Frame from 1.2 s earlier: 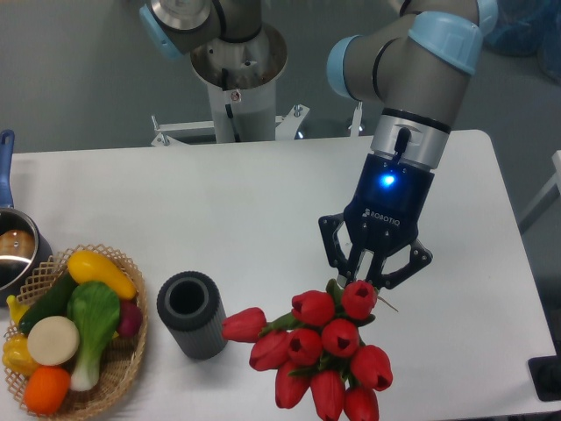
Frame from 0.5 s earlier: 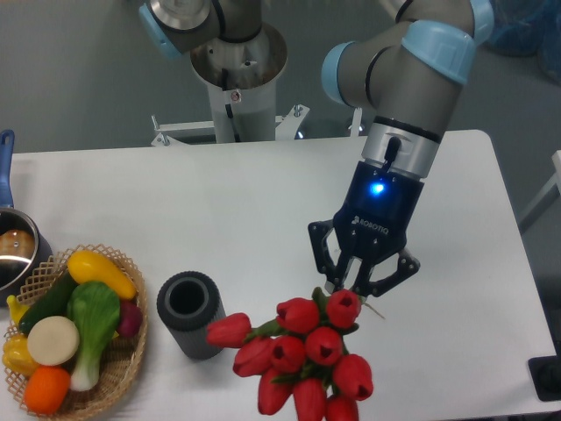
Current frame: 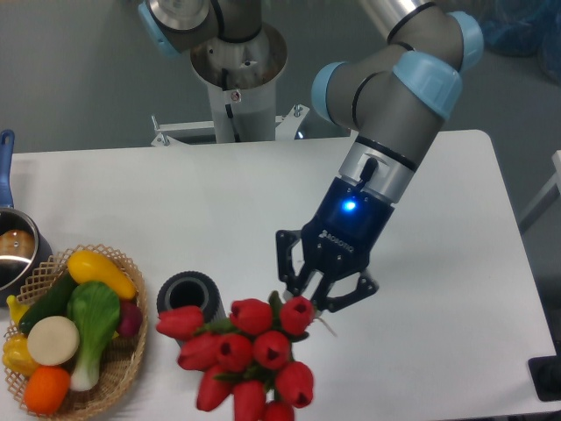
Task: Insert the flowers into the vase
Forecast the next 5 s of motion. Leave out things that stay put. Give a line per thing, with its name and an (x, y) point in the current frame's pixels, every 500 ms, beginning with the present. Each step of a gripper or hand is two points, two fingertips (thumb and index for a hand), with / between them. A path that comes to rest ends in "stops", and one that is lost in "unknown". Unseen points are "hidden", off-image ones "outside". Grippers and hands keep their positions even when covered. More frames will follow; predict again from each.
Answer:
red tulip bouquet: (245, 354) (203, 319) (176, 249) (158, 202) (143, 196) (139, 204) (144, 224) (138, 239) (139, 258) (141, 269) (145, 274)
gripper: (299, 333)/(284, 323) (248, 313)/(235, 300) (204, 281)/(193, 266) (178, 245)/(169, 231) (168, 245)/(160, 232) (168, 251)/(160, 238) (173, 264)/(166, 251) (162, 272)/(155, 259) (170, 286)/(162, 272) (169, 291)/(162, 278) (169, 292)/(163, 280)

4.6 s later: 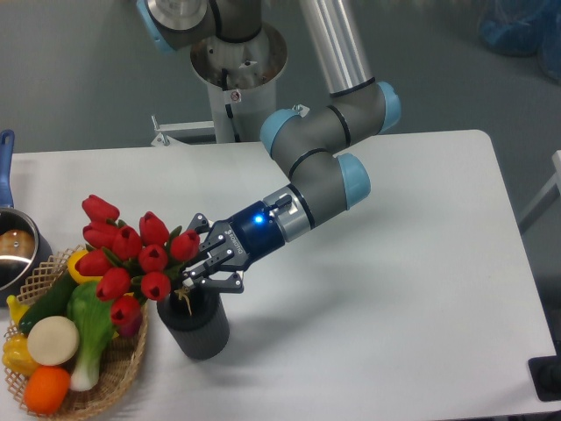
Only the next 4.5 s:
red tulip bouquet: (141, 269) (146, 275) (150, 281) (146, 293) (140, 306) (146, 303) (151, 299) (153, 298) (174, 300) (191, 300)
dark grey ribbed vase: (193, 315) (193, 315) (193, 315) (193, 315) (191, 315) (192, 314) (193, 313) (193, 313) (208, 315) (221, 316)
human hand: outside outside outside outside outside outside outside (168, 358)/(230, 322) (188, 355)/(245, 317) outside
gripper: (168, 290)/(162, 278) (169, 293)/(163, 280) (175, 302)/(168, 289) (179, 304)/(170, 287) (180, 305)/(169, 284) (213, 312)/(185, 266) (296, 302)/(256, 262) (350, 310)/(305, 275) (396, 293)/(343, 263) (428, 214)/(374, 197)

